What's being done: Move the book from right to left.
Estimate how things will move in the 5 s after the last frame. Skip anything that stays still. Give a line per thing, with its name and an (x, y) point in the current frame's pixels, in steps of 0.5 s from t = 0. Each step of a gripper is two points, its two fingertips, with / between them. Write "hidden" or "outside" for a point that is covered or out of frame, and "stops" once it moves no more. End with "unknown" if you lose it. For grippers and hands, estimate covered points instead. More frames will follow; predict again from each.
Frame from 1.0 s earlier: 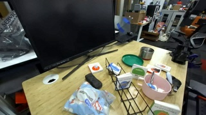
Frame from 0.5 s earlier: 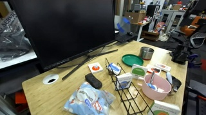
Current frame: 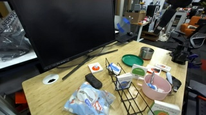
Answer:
small white book with green circle: (139, 72) (139, 72) (139, 72) (139, 72) (139, 72) (139, 72) (139, 72) (138, 67) (137, 58) (128, 46) (120, 44)
gripper: (157, 28)/(155, 33) (153, 47)/(150, 55) (151, 52)/(148, 61) (150, 54)/(148, 63) (144, 61)/(142, 70) (140, 64)/(138, 72) (139, 69)/(137, 74) (138, 69)/(137, 70) (137, 57)/(136, 58) (128, 45)/(127, 46) (118, 45)/(116, 46)

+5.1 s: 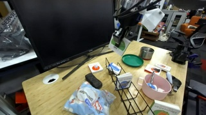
small white book with green circle: (119, 45) (119, 45) (111, 55) (105, 58) (102, 65) (100, 70) (102, 70) (103, 74) stops
gripper: (118, 45)/(116, 46) (118, 45)/(116, 46) (110, 54)/(108, 55) (105, 57)/(102, 58) (103, 64)/(100, 65) (99, 69)/(97, 70) (102, 69)/(100, 70) (103, 73)/(101, 74) (103, 75)/(102, 76) (105, 73)/(99, 75) (106, 67)/(94, 71)

